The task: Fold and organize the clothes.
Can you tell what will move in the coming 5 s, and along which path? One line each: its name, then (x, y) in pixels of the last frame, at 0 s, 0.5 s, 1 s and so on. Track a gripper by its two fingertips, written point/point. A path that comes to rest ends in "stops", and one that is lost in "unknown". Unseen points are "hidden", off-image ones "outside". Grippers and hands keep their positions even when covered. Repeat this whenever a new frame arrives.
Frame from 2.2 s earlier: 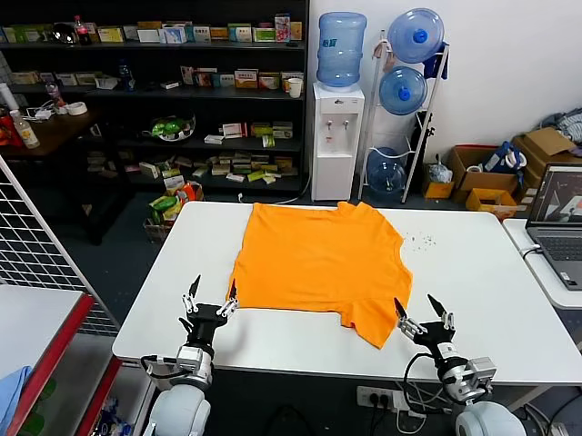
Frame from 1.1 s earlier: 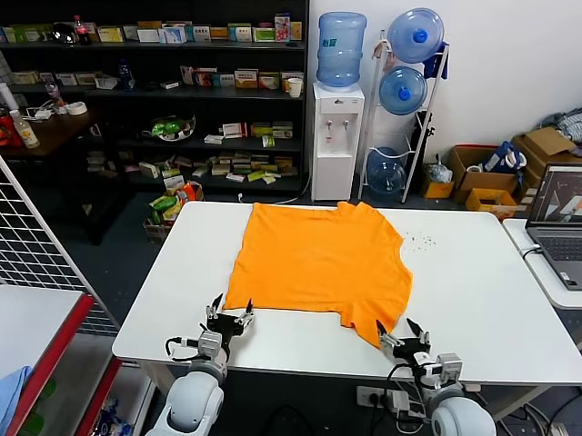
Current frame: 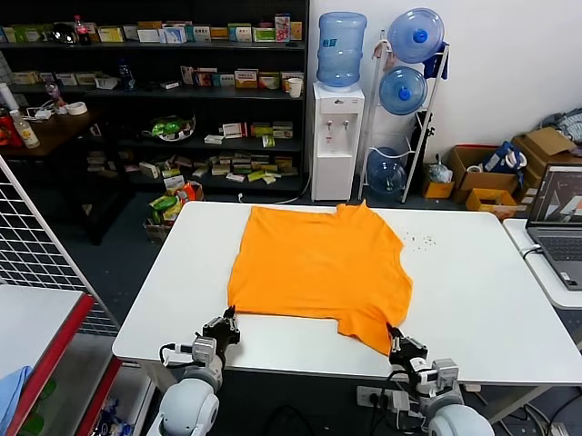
orange T-shirt: (324, 271) (329, 280) (331, 274) (329, 267) (329, 266) (329, 266) (329, 266) (327, 267) (327, 281) (326, 294) (324, 302)
robot's left gripper: (232, 305)/(234, 306) (229, 309)/(231, 309) (235, 298)/(237, 298) (245, 288)/(246, 288) (241, 281)/(249, 284) (229, 288)/(256, 294) (228, 294)/(258, 299) (236, 301)/(248, 303) (237, 308)/(239, 308) (230, 321)/(232, 321) (218, 335)/(231, 339)
robot's right gripper: (394, 327)/(392, 327) (413, 340)/(410, 340) (417, 308)/(414, 308) (410, 279)/(407, 279) (411, 273)/(399, 275) (429, 293)/(397, 299) (437, 308)/(407, 312) (426, 314)/(416, 315) (428, 320)/(426, 320) (432, 347)/(429, 347) (444, 345)/(425, 349)

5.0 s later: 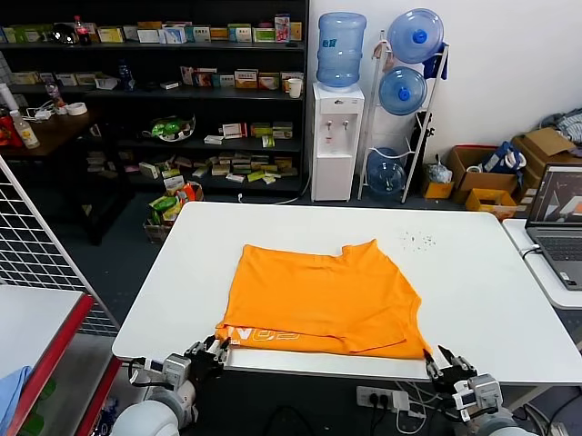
orange T-shirt: (324, 302) (324, 302) (324, 302) (324, 302) (323, 302) (320, 301) (316, 299) (315, 309) (315, 318) stops
robot's left gripper: (218, 335)/(231, 339) (207, 314)/(240, 322) (223, 271)/(254, 278) (234, 250)/(261, 256) (228, 246)/(255, 251) (234, 252)/(248, 255) (235, 256)/(237, 257) (226, 261)/(228, 261) (225, 295)/(227, 295) (217, 304)/(230, 308) (210, 315)/(236, 320)
robot's right gripper: (444, 345)/(425, 349) (455, 306)/(418, 312) (444, 264)/(412, 266) (423, 254)/(395, 255) (394, 258)/(375, 259) (379, 259)/(375, 259) (379, 252)/(377, 252) (392, 266)/(390, 266) (400, 308)/(397, 309) (406, 319)/(392, 322) (419, 320)/(386, 328)

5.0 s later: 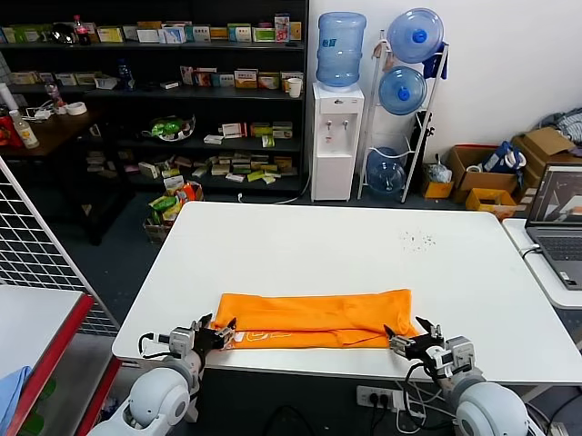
orange T-shirt: (316, 321) (308, 321) (265, 312) (241, 308) (250, 308) (265, 309) (272, 310) stops
robot's left gripper: (210, 315)/(236, 320) (219, 319)/(226, 320) (185, 302)/(188, 303) (154, 279)/(157, 280) (222, 294)/(224, 295) (281, 299)/(284, 300) (298, 294)/(319, 296) (252, 290)/(284, 295) (215, 295)/(244, 300) (217, 302)/(242, 305) (233, 305)/(242, 306)
robot's right gripper: (419, 320)/(386, 328) (419, 323)/(385, 331) (421, 318)/(387, 325) (425, 308)/(390, 314) (431, 302)/(395, 306) (433, 302)/(398, 305) (430, 305)/(395, 308) (424, 303)/(390, 307) stops

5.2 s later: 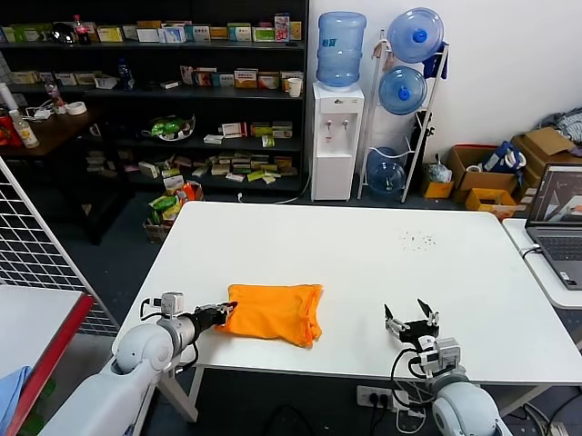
orange T-shirt: (272, 313) (212, 299) (139, 279) (119, 274) (141, 283) (162, 292) (219, 288) (276, 285) (286, 285) stops
robot's left gripper: (235, 304)/(237, 304) (192, 297)/(194, 297) (102, 265)/(105, 266) (69, 246)/(72, 247) (132, 268)/(135, 268) (192, 283)/(195, 283) (265, 284)/(268, 283) (311, 275)/(314, 274) (320, 265)/(338, 262) (250, 275)/(281, 274) (219, 290)/(249, 289)
robot's right gripper: (421, 302)/(387, 306) (412, 297)/(379, 302) (406, 292)/(373, 297) (403, 294)/(370, 298) (401, 297)/(368, 302) (403, 295)/(371, 303) (416, 293)/(383, 302) (429, 291)/(396, 298) (432, 289)/(398, 295) (427, 288)/(394, 294) (427, 290)/(393, 296)

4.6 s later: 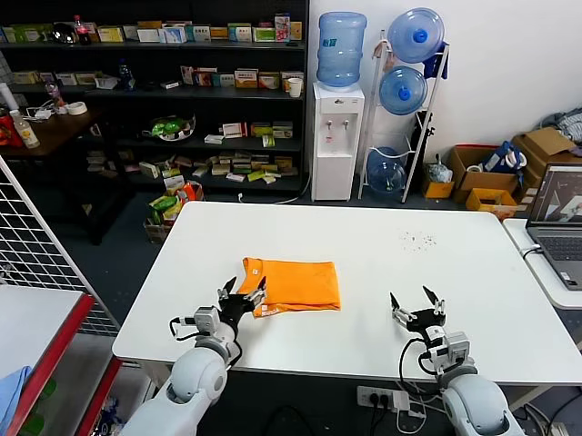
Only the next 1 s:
robot's left gripper: (238, 277)/(269, 277) (218, 291)/(248, 290) (210, 279)/(242, 282)

